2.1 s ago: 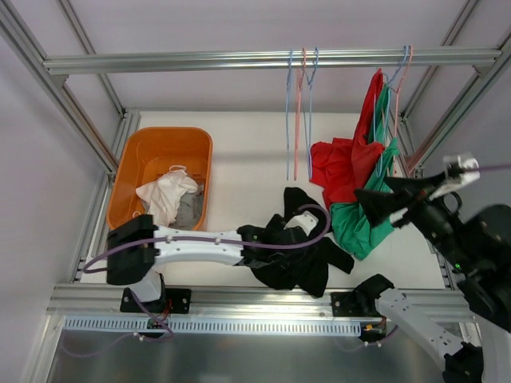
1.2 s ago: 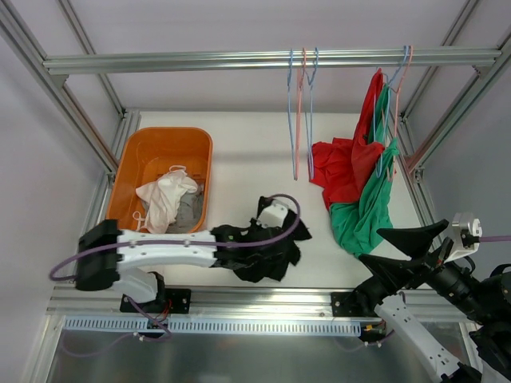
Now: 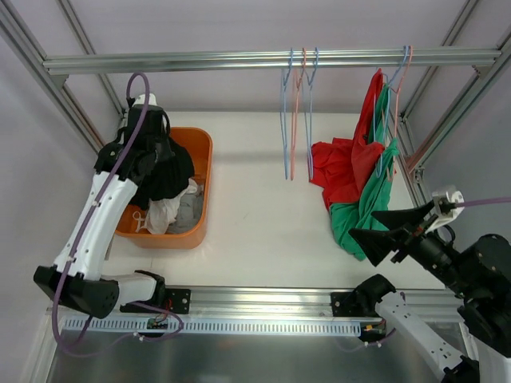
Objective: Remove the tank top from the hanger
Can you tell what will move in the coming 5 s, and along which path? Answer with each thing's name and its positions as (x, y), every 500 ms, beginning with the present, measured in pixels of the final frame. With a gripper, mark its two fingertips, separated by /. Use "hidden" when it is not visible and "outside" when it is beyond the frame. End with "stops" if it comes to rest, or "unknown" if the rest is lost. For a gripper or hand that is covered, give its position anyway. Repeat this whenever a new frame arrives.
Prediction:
black tank top: (162, 172) (171, 184) stops
red tank top: (349, 155) (349, 155) (349, 155) (348, 155) (342, 154) (334, 152) (339, 171) (342, 219) (338, 229) (339, 235) (331, 232)
green tank top: (367, 195) (367, 195) (367, 195) (367, 195) (367, 195) (366, 195) (367, 188) (375, 181) (383, 180) stops
blue wire hanger: (386, 112) (386, 112) (386, 112) (383, 112) (373, 110) (356, 107) (364, 157) (375, 225) (361, 240) (355, 248) (348, 252)
robot's left gripper: (158, 149)/(165, 148) (145, 165)/(178, 160) (158, 218)/(186, 221) (163, 218)/(190, 220) (164, 218)/(191, 221) (164, 219)/(191, 221) (174, 217)/(198, 223) (228, 209)/(245, 230) (285, 191)/(306, 215) (303, 189)/(310, 197) (288, 183)/(289, 183)
robot's right gripper: (351, 227)/(372, 211) (360, 146)/(398, 142) (378, 116)/(397, 115) (373, 120)/(385, 119) (367, 120)/(367, 120) (354, 117)/(354, 117) (368, 168)/(368, 168) (386, 259)/(386, 259) (378, 275)/(378, 275) (372, 284)/(372, 284) (369, 283)/(369, 283)

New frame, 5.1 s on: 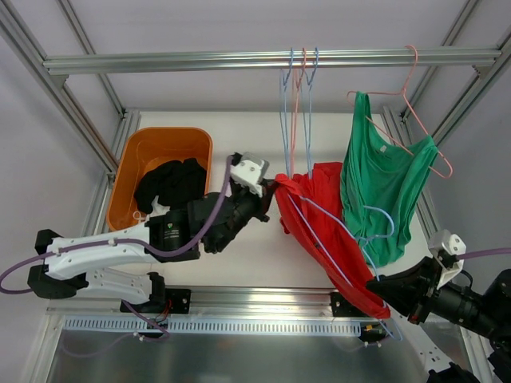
red tank top: (329, 231) (314, 226) (306, 227) (300, 228) (297, 228) (297, 228) (297, 228) (297, 229) (296, 229) (294, 228) (268, 226)
blue wire hanger: (347, 252) (331, 248) (360, 172) (382, 133) (367, 177) (344, 127) (326, 110) (321, 113) (320, 113) (318, 113) (323, 113)
robot's left gripper: (276, 180)/(277, 180) (223, 173)/(223, 173) (277, 262)/(277, 262) (260, 255)/(260, 255) (238, 242)/(260, 257) (234, 247)/(257, 265) (235, 246)/(257, 265) (247, 228)/(274, 243) (279, 225)/(304, 238) (292, 236)/(296, 238) (243, 227)/(244, 227)
robot's right gripper: (367, 282)/(367, 282) (364, 297)/(364, 297) (352, 186)/(352, 186) (387, 185)/(387, 185) (368, 205)/(368, 205) (342, 126)/(342, 126) (322, 124)/(322, 124) (316, 135)/(347, 133) (359, 209)/(387, 196) (360, 243)/(383, 224) (363, 251)/(385, 230)

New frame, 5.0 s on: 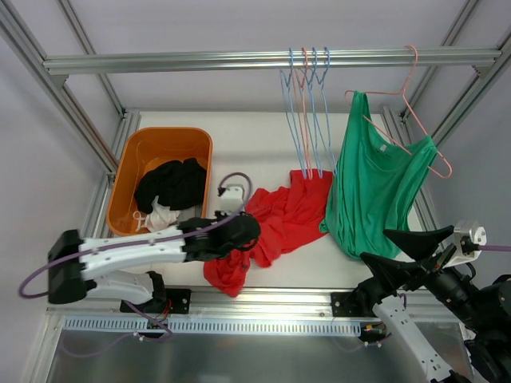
red tank top: (270, 228) (224, 184) (155, 125) (160, 152) (173, 175) stops
green tank top: (375, 184) (375, 184) (375, 184) (375, 184) (375, 184) (375, 184) (375, 185) (371, 186) (363, 185) (354, 174) (349, 192)
pink wire hanger: (402, 118) (402, 118) (402, 118) (402, 118) (402, 118) (402, 118) (402, 118) (398, 118) (387, 116) (373, 109) (365, 148)
robot's left gripper: (243, 227)/(244, 227) (200, 128)/(201, 127) (104, 51)/(106, 51) (159, 111)/(161, 111) (146, 170)/(147, 169) (142, 174)/(170, 159) (168, 214)/(193, 217) (174, 220)/(196, 231) stops
robot's right gripper: (363, 251)/(385, 230) (363, 252)/(385, 230) (358, 249)/(379, 229) (352, 247)/(373, 229) (347, 246)/(367, 229) (368, 191)/(404, 186) (398, 133)/(440, 129) (393, 122)/(410, 119) (387, 123)/(387, 123) (373, 114)/(373, 114) (382, 115)/(383, 115)

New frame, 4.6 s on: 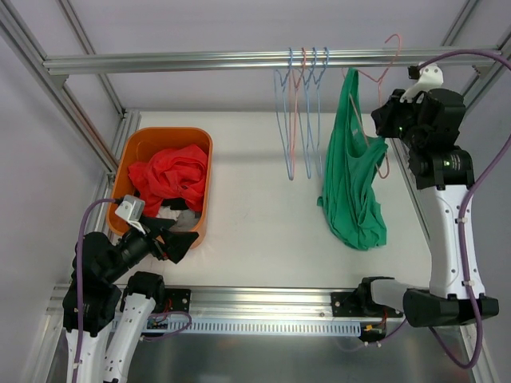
green tank top: (352, 172) (348, 200) (343, 228) (337, 246) (325, 222) (320, 225) (316, 228) (311, 240) (316, 248) (314, 255) (309, 259)
pink wire hanger: (371, 108) (363, 163) (354, 219) (346, 249) (339, 181) (328, 186) (324, 197) (319, 221) (347, 167) (388, 109) (384, 183)
robot's left gripper: (175, 220)/(197, 231) (176, 220)/(198, 231) (192, 200)/(205, 215) (177, 187)/(187, 223) (196, 150)/(207, 174) (249, 155)/(267, 178) (252, 158)/(253, 159) (200, 164)/(200, 165) (250, 230)/(250, 231) (272, 270)/(272, 271) (233, 239)/(255, 252)
robot's right gripper: (374, 112)/(374, 112) (383, 132)/(383, 132) (384, 249)/(384, 249) (363, 278)/(363, 278) (355, 186)/(355, 185) (341, 193)/(341, 193) (338, 199)/(338, 199) (338, 254)/(338, 254) (339, 197)/(339, 197) (388, 165)/(389, 165) (386, 194)/(387, 194)

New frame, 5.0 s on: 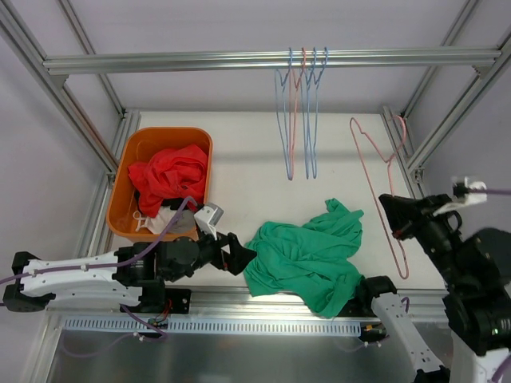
green tank top: (308, 259) (308, 259) (308, 259) (308, 259) (308, 259) (309, 260) (287, 265) (244, 220) (186, 165) (164, 169) (168, 187)
pink wire hanger: (383, 190) (361, 129) (342, 116) (327, 114) (328, 113) (326, 113) (325, 113) (327, 113) (324, 113) (327, 113) (329, 113)
robot's left gripper: (233, 239)/(256, 252) (232, 240)/(253, 260) (234, 243)/(256, 262) (239, 243)/(262, 263) (277, 250)/(301, 271) (304, 246)/(326, 265) (298, 262)/(299, 263) (243, 204)/(244, 205) (155, 101)/(156, 101) (153, 147)/(154, 147) (166, 186)/(167, 185)
robot's right gripper: (383, 193)/(383, 193) (357, 130)/(357, 130) (332, 118)/(332, 118) (323, 124)/(350, 130) (393, 187)/(426, 187) (384, 236)/(415, 224) (380, 256)/(408, 238) (375, 258)/(401, 240) (375, 257)/(402, 239) (372, 256)/(398, 238) (363, 254)/(387, 236)

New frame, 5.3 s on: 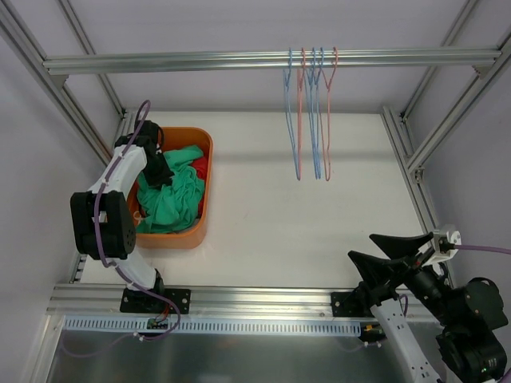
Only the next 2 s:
robot's left gripper: (169, 189)/(170, 188) (132, 160)/(162, 146) (106, 224)/(142, 219) (115, 246)/(150, 241) (120, 248)/(153, 245)
robot's right gripper: (351, 250)/(371, 235) (358, 252)/(381, 236) (389, 241)/(426, 240) (400, 253)/(439, 252) (391, 249)/(429, 249)

